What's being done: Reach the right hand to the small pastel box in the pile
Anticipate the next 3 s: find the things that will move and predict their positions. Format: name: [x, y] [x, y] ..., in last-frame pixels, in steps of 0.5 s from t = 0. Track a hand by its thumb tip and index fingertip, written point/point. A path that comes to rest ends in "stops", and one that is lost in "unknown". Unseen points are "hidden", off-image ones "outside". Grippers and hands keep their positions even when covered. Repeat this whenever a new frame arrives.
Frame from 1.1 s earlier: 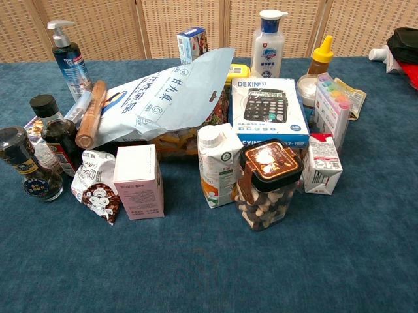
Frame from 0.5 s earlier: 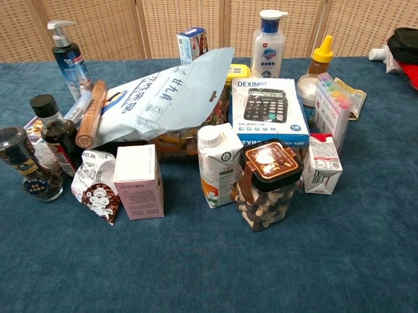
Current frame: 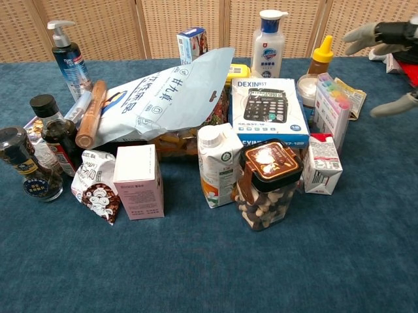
pastel highlighter box: [331, 113] [331, 113] [331, 113] [331, 112] [332, 111] [338, 102] [361, 61]
five-fingered robot hand: [372, 113]/[344, 38] [352, 115]/[321, 50] [344, 122]/[310, 61] [338, 125]/[308, 70] [334, 116]/[316, 80] [346, 107]/[336, 82] [378, 63]/[367, 36]

